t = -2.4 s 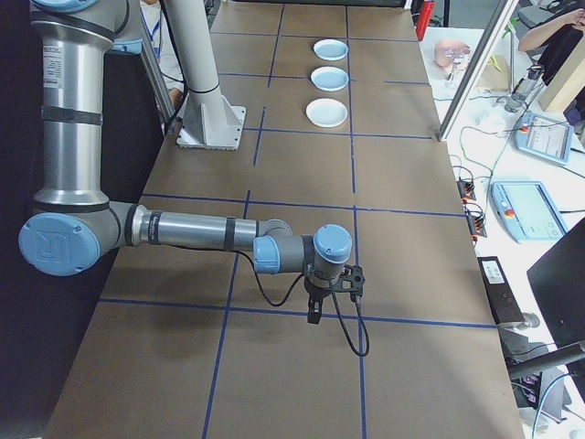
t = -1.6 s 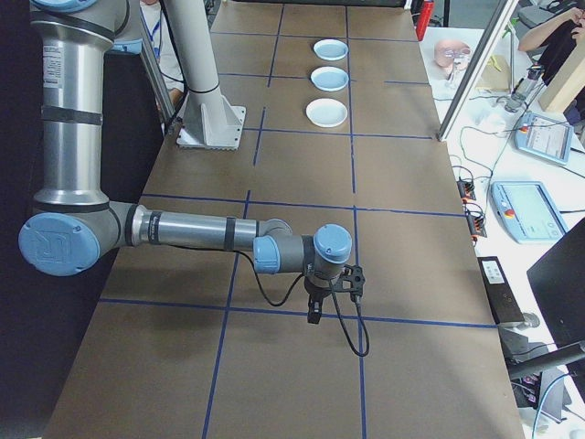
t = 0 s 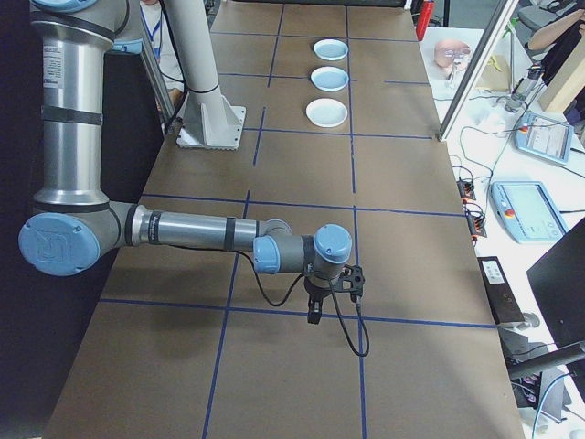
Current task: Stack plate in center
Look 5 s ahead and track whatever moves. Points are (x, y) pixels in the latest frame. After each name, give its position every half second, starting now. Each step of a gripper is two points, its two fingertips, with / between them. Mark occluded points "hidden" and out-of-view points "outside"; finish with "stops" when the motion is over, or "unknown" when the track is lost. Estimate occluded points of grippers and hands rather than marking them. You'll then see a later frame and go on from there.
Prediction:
right gripper: outside outside (336, 10)/(336, 7) (336, 14)/(336, 11) (337, 19)/(337, 16) (339, 25)/(339, 22) (340, 31)/(340, 28) (336, 38)/(336, 36) stops

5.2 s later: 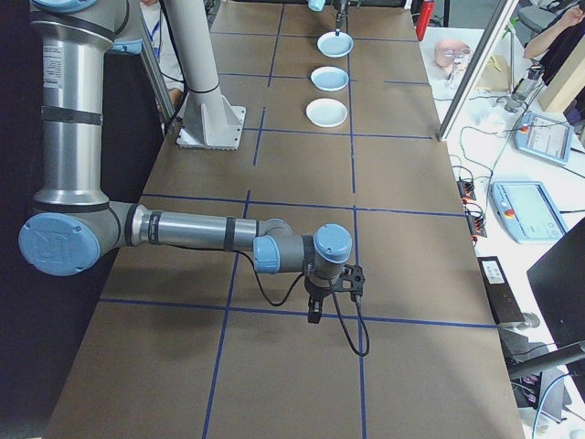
light blue plate: (335, 44) (336, 48) (337, 53) (336, 59) (334, 66) (332, 72) (331, 74) stops
right gripper: (337, 36)/(337, 34) (339, 41)/(339, 39) (340, 45)/(340, 44) (338, 52)/(338, 50) (336, 59)/(336, 57) (334, 63)/(334, 61) (333, 65)/(333, 63) (333, 64)/(334, 61) (334, 64)/(335, 60) (334, 76)/(335, 72) (334, 88)/(335, 84)

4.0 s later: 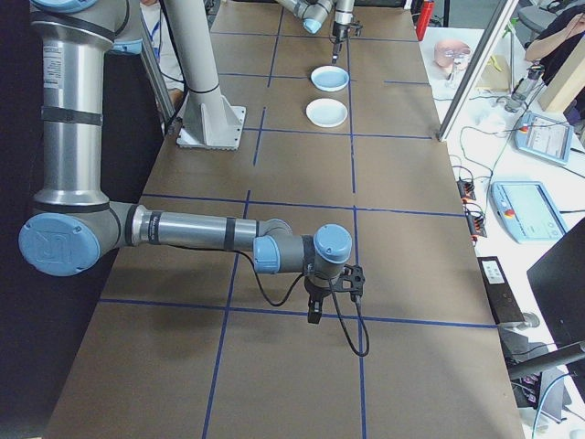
white plate: (326, 112) (326, 112) (326, 112) (326, 112) (326, 113) (326, 111) (327, 96) (327, 82) (327, 71) stops
right gripper: (334, 63)/(335, 59) (334, 75)/(335, 72) (334, 87)/(335, 84) (333, 97)/(333, 93) (330, 103)/(331, 100) (327, 102)/(327, 100) (328, 87)/(328, 85) (328, 72)/(328, 70) (328, 61)/(328, 59) stops

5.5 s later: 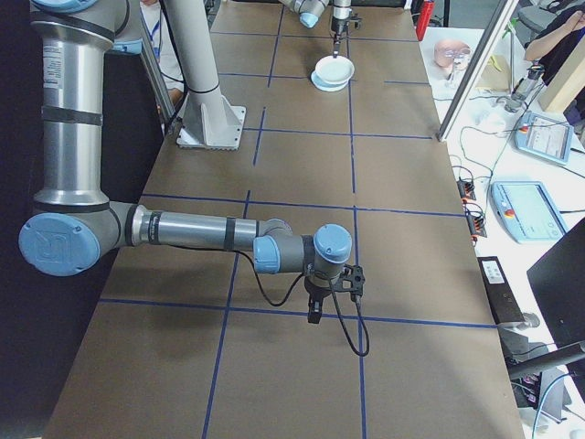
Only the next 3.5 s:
right gripper: (335, 59)/(335, 57) (337, 52)/(337, 50) (339, 46)/(339, 43) (340, 43)/(340, 39) outside outside outside outside

